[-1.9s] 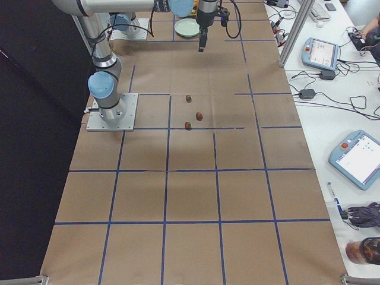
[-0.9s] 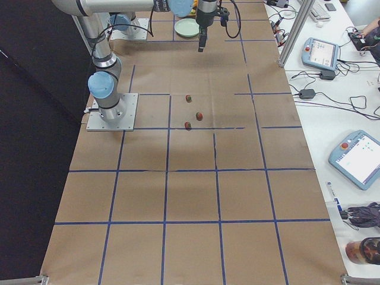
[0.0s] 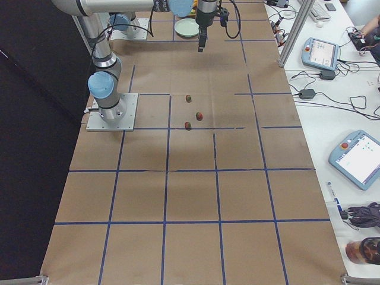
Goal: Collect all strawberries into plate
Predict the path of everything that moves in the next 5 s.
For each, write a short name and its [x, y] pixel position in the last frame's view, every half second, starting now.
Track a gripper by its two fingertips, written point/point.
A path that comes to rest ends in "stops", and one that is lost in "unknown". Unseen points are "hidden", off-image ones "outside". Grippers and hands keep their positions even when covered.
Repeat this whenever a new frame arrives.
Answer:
red strawberry: [188, 99] [188, 99] [188, 99] [188, 99] [188, 99] [188, 99] [188, 99] [188, 99] [188, 99] [195, 85] [201, 72]
robot's right gripper: [201, 40]/[200, 52] [199, 42]/[198, 53] [196, 51]/[195, 62] [194, 65]/[194, 76] [190, 79]/[190, 91] [187, 87]/[186, 99] [188, 91]/[187, 102] [187, 92]/[186, 102] [187, 96]/[187, 100] [194, 90]/[193, 94] [201, 67]/[201, 72]

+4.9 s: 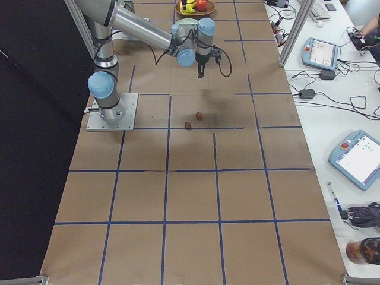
red strawberry: [201, 75] [201, 62] [201, 61] [200, 63] hidden hidden hidden hidden hidden [200, 63] hidden
red strawberry: [199, 116] [199, 116] [199, 116] [199, 116] [199, 116] [199, 116] [199, 116] [199, 116] [199, 116] [199, 115] [202, 107]
robot's left gripper: [185, 3]/[184, 11] [184, 6]/[184, 13] [185, 7]/[184, 15] [185, 7]/[184, 15] [188, 11]/[188, 18] [196, 24]/[196, 31] [203, 42]/[203, 49] [204, 55]/[204, 62] [198, 58]/[197, 65] stops
robot's right gripper: [200, 73]/[200, 77] [201, 59]/[201, 62] [198, 61]/[198, 65] [201, 55]/[200, 64] [204, 69]/[204, 81] [204, 94]/[204, 106] [200, 104]/[201, 117] [200, 109]/[200, 120] [196, 112]/[196, 120] [197, 114]/[198, 118] [203, 105]/[203, 109]

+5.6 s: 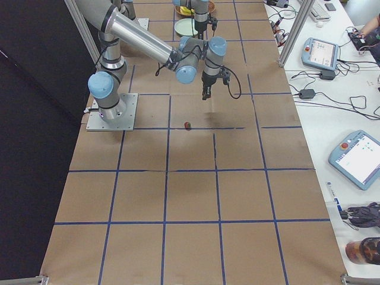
red strawberry: [205, 97] [205, 83] [205, 69] [204, 61] hidden hidden hidden hidden [198, 59] stops
robot's left gripper: [200, 46]/[200, 49] [193, 26]/[193, 29] [188, 22]/[187, 24] [189, 24]/[189, 26] [190, 21]/[189, 26] [191, 19]/[190, 26] [196, 28]/[196, 35] [200, 45]/[200, 52] [199, 51]/[199, 58] [198, 54]/[197, 61] [196, 57]/[196, 61]
robot's right gripper: [204, 95]/[204, 99] [203, 78]/[203, 81] [202, 62]/[202, 65] [201, 59]/[201, 62] [200, 51]/[199, 60] [196, 60]/[196, 71] [188, 89]/[188, 102] [187, 102]/[188, 115] [191, 112]/[193, 125] [189, 118]/[190, 132] [185, 119]/[186, 131]

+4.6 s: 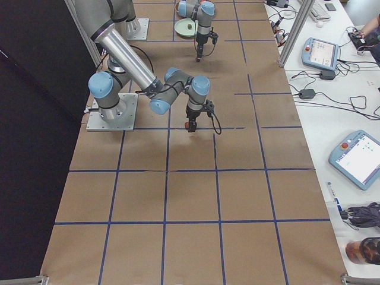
red strawberry: [198, 59] [199, 56] [198, 51] [195, 42] [191, 33] [189, 27] hidden hidden hidden hidden hidden
red strawberry: [188, 125] [188, 125] [190, 122] [197, 108] [204, 95] [206, 81] [202, 67] stops
robot's left gripper: [197, 55]/[197, 61] [196, 58]/[196, 61] [199, 47]/[199, 50] [192, 26]/[192, 29] [187, 26]/[187, 29] [188, 25]/[187, 29] [190, 20]/[189, 28] [192, 20]/[191, 27] [193, 21]/[192, 28] [195, 20]/[194, 27] [197, 31]/[197, 37]
robot's right gripper: [188, 118]/[190, 132] [185, 119]/[186, 131] [186, 124]/[186, 128] [193, 119]/[194, 123] [203, 102]/[204, 106] [207, 77]/[207, 81] [201, 63]/[201, 67] [197, 61]/[198, 64] [197, 58]/[197, 66] [201, 56]/[202, 67] [203, 62]/[203, 73]

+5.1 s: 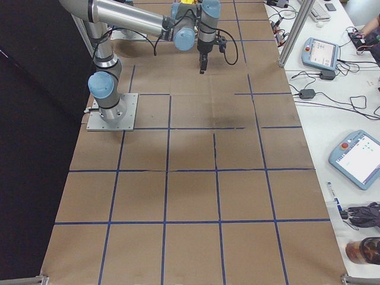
red strawberry: [201, 65] [201, 65] [201, 65] hidden hidden hidden [183, 27] [182, 28] stops
robot's left gripper: [198, 36]/[199, 43] [202, 54]/[202, 62] [200, 60]/[200, 68] [200, 62]/[200, 66] [202, 47]/[202, 51] [192, 26]/[191, 29] [184, 25]/[183, 28] [182, 25]/[181, 30] [187, 13]/[185, 20] outside/[186, 5] outside/[184, 3]
robot's right gripper: [201, 61]/[201, 73] [195, 48]/[195, 60] [194, 42]/[194, 54] [195, 42]/[196, 54] [198, 41]/[199, 53] stops

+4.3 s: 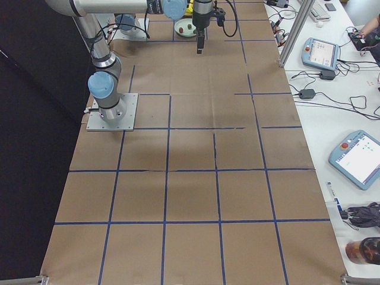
black smartphone: hidden hidden hidden hidden hidden [364, 127] [359, 127] [357, 127] [354, 128] stops
robot's left gripper: [187, 1]/[186, 9] outside/[184, 3] outside/[187, 3] outside/[189, 3] stops

